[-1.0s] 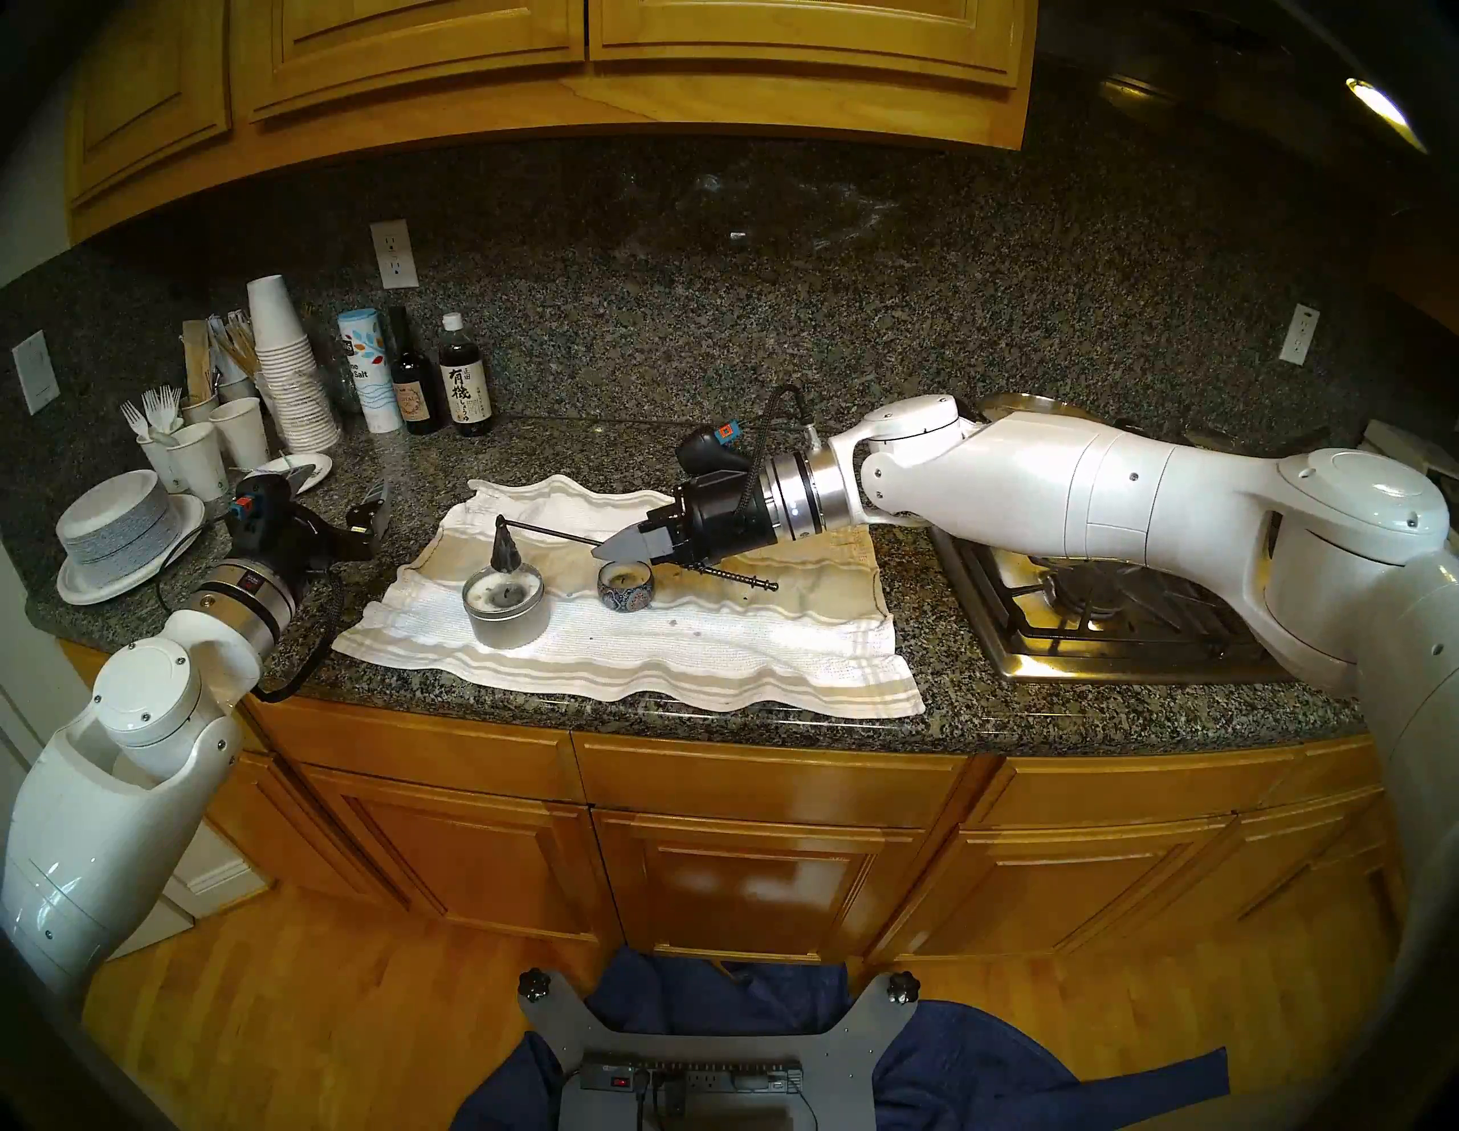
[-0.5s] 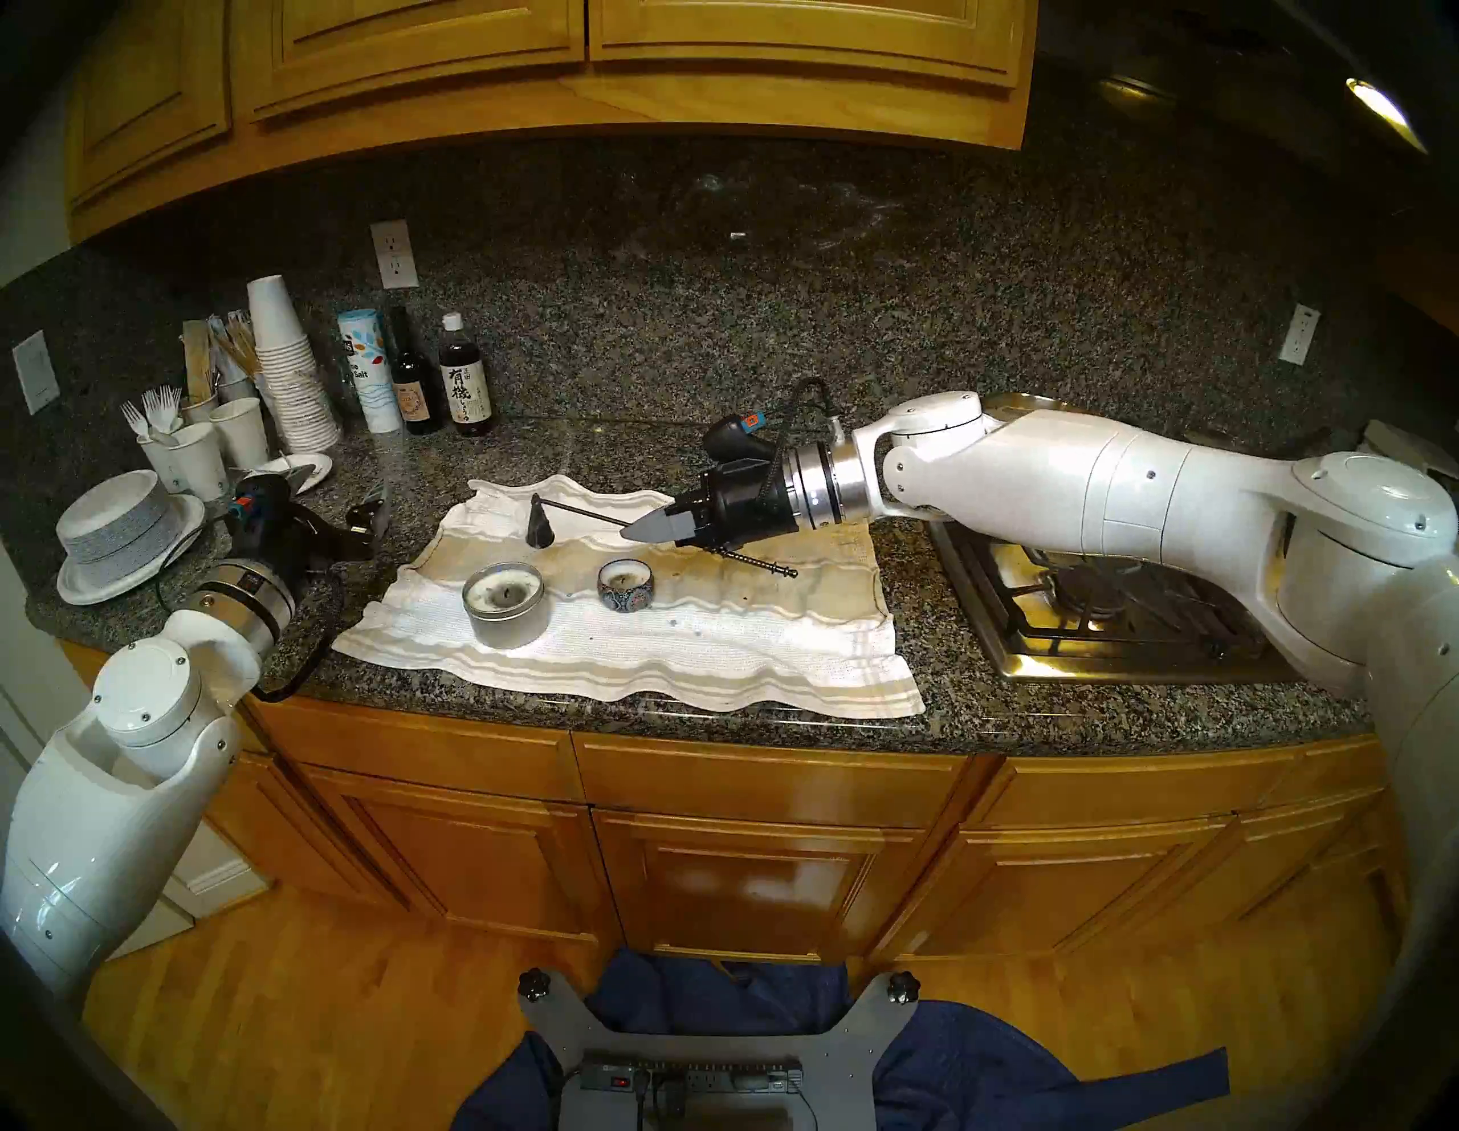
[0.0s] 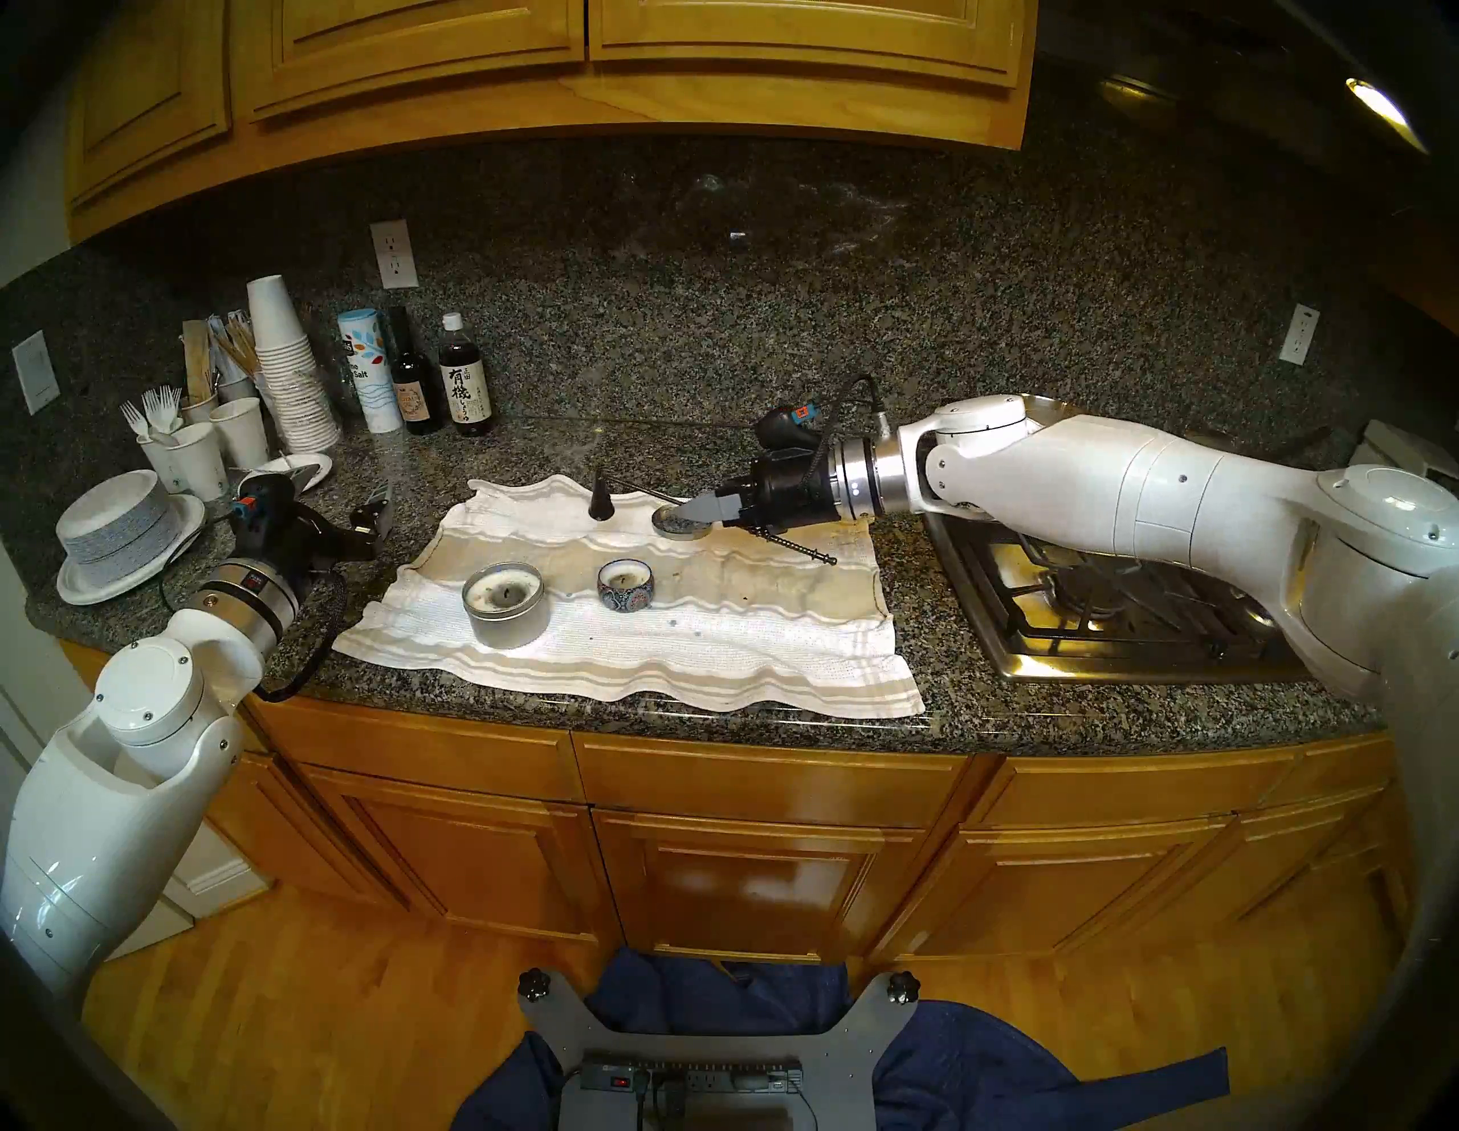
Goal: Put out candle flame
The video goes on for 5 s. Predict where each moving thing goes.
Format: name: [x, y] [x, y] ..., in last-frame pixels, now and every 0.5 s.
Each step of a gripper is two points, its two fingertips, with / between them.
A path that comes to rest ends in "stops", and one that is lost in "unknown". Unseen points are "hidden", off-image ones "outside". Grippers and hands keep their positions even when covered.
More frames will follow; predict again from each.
black long-handled candle snuffer: [709, 513] [752, 506] [768, 513] [771, 523] [773, 534] stops
robot's right gripper: [711, 504]/[711, 505] [754, 501]/[754, 501] [772, 505]/[772, 505] [777, 514]/[776, 514] [774, 523]/[774, 523] [772, 526]/[771, 527] [777, 524]/[768, 529] [785, 505]/[769, 514] [801, 463]/[781, 475] [830, 415]/[808, 431] [843, 407]/[815, 425]

